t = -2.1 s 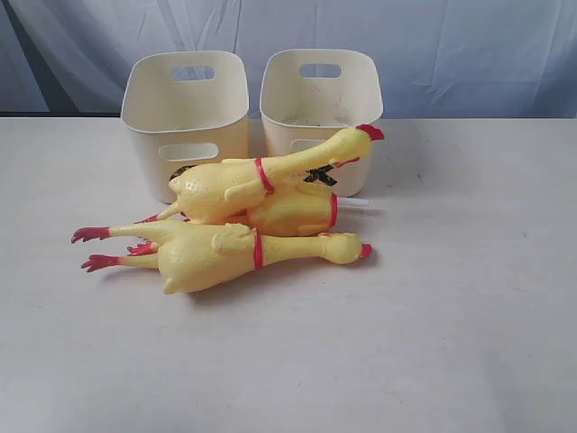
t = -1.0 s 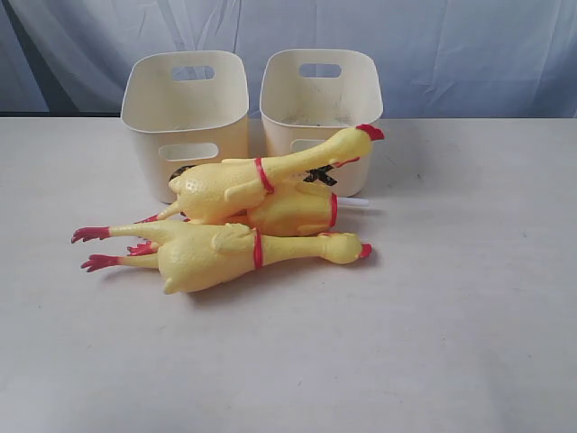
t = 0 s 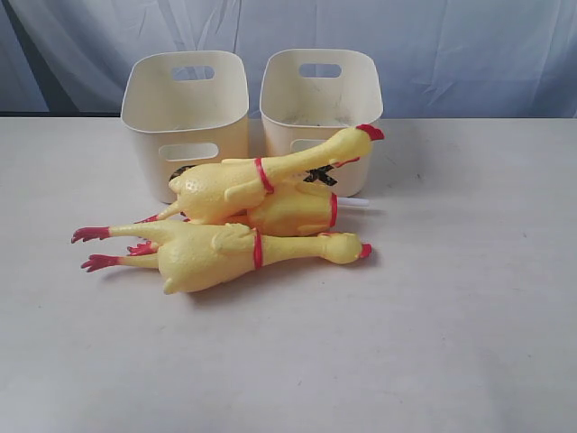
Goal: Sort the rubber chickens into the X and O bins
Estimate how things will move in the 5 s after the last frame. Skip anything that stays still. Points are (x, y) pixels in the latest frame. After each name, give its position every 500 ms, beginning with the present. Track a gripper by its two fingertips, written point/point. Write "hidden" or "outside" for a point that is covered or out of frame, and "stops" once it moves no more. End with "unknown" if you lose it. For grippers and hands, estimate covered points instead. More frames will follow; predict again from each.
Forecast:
robot's left gripper: outside outside outside outside outside outside outside (130, 107)/(130, 107) (241, 154)/(241, 155) (294, 135)/(309, 173) (318, 138)/(332, 175)

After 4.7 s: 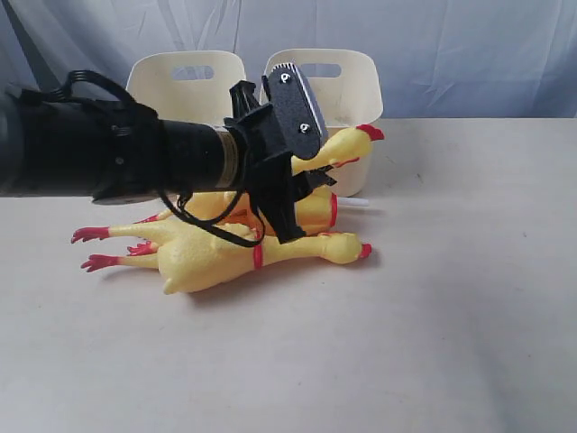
yellow rubber chicken: (254, 179) (254, 179) (254, 179) (241, 182) (199, 156) (153, 133) (128, 107) (102, 72) (71, 32) (83, 27) (109, 33)
robot's left gripper: (309, 145)/(324, 184) (314, 138)/(328, 174) (314, 148)/(325, 182) (308, 159)/(312, 172) (271, 110)/(277, 124) (232, 83)/(238, 97) (214, 35)/(223, 50) outside outside outside outside

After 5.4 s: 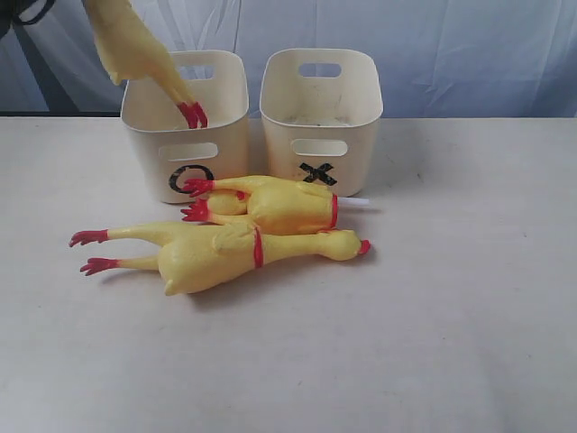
yellow rubber chicken: (129, 38) (155, 63) (167, 84) (168, 92) (167, 96) (170, 99) (173, 99) stops
robot's left gripper: outside outside (139, 7)/(146, 2) (139, 21)/(152, 12) (131, 35)/(158, 20) (123, 41)/(156, 39) (110, 27)/(145, 26) (125, 41)/(157, 35) (140, 18)/(169, 11) (167, 32)/(167, 32) (167, 11)/(168, 11)

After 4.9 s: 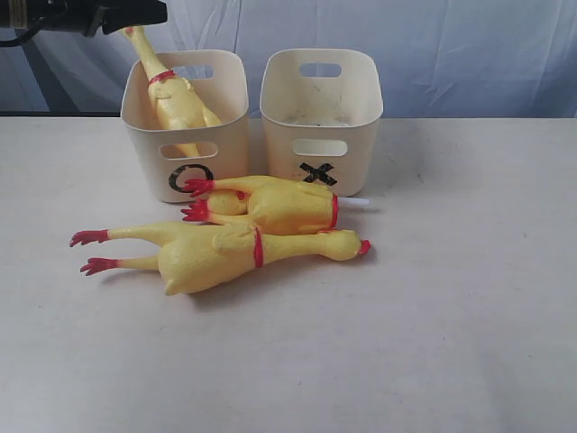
robot's left gripper: (167, 15)/(167, 15) (201, 13)/(201, 13) (179, 51)/(179, 51) (209, 148)/(209, 148) (269, 189)/(272, 196) (274, 200)/(288, 241) (294, 231)/(301, 272) (301, 222)/(307, 260) (300, 238)/(303, 276) (309, 225)/(313, 263) (296, 231)/(299, 265)

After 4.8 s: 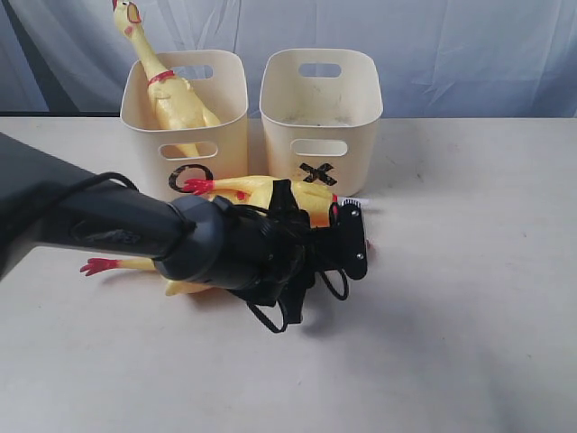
yellow rubber chicken: (222, 254) (222, 254) (215, 257) (189, 224) (162, 191) (141, 128) (119, 66) (97, 3) (134, 30) (171, 58) (195, 78)
robot's left gripper: (296, 230)/(300, 267) (296, 237)/(298, 258) (295, 233)/(297, 253) (293, 204)/(301, 224) (239, 117)/(255, 134) outside outside outside outside outside outside

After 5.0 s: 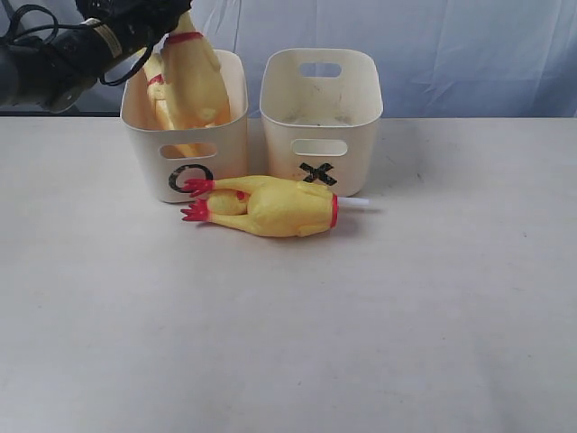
yellow rubber chicken: (195, 78) (202, 80) (210, 81) stops
robot's left gripper: outside (176, 31)/(203, 23) (191, 10)/(194, 10) (85, 86)/(86, 86) (28, 145)/(29, 145) (23, 170)/(23, 170) (10, 132)/(10, 132) (20, 132)/(20, 132) stops
robot's right gripper: outside outside outside outside outside outside outside (521, 121)/(521, 121) (395, 136)/(395, 136) (332, 178)/(332, 178) (317, 242)/(347, 197)

